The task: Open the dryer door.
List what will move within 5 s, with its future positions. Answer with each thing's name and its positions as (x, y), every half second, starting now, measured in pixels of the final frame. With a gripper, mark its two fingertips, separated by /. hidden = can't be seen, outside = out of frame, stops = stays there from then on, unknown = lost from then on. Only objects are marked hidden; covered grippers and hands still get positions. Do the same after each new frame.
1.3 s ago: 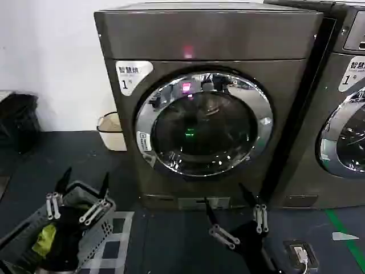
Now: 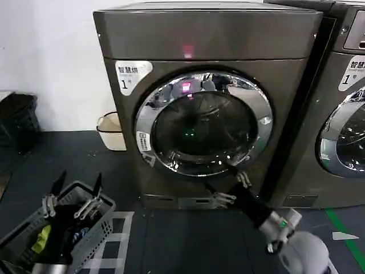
round dryer door with chrome rim: (204, 124) (204, 124) (204, 124) (204, 129) (204, 133) (204, 138) (214, 153) (225, 168) (227, 170) (249, 181) (298, 189)
left gripper: (65, 171)/(100, 173) (66, 171)/(102, 174) (66, 172)/(102, 174) (66, 170)/(100, 173) (66, 167)/(99, 172) (66, 165)/(97, 172) (96, 157)/(118, 167) (125, 149)/(139, 162) (171, 170)/(184, 188) (208, 182)/(220, 204) (257, 192)/(271, 217)
right gripper: (204, 183)/(224, 163) (177, 168)/(198, 152) (158, 161)/(176, 144) (154, 169)/(169, 150) (150, 176)/(162, 156) (146, 184)/(156, 162) (180, 217)/(182, 188) (214, 251)/(209, 215) (265, 205)/(272, 180) outside outside

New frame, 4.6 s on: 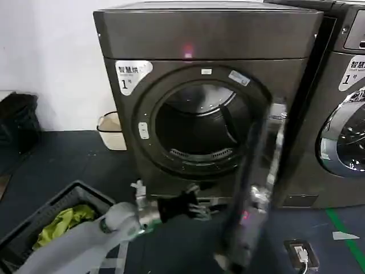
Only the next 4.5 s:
round dryer door with chrome rim: (256, 184) (309, 190) (326, 183) (332, 173) (338, 166) stops
left gripper: (217, 183)/(228, 205) (267, 194)/(282, 220) (299, 190)/(315, 216) (306, 177)/(325, 201) (306, 163)/(327, 185) (262, 147)/(285, 168) (193, 152)/(212, 174) (125, 183)/(136, 205) (66, 207)/(66, 235) (41, 212)/(35, 241)

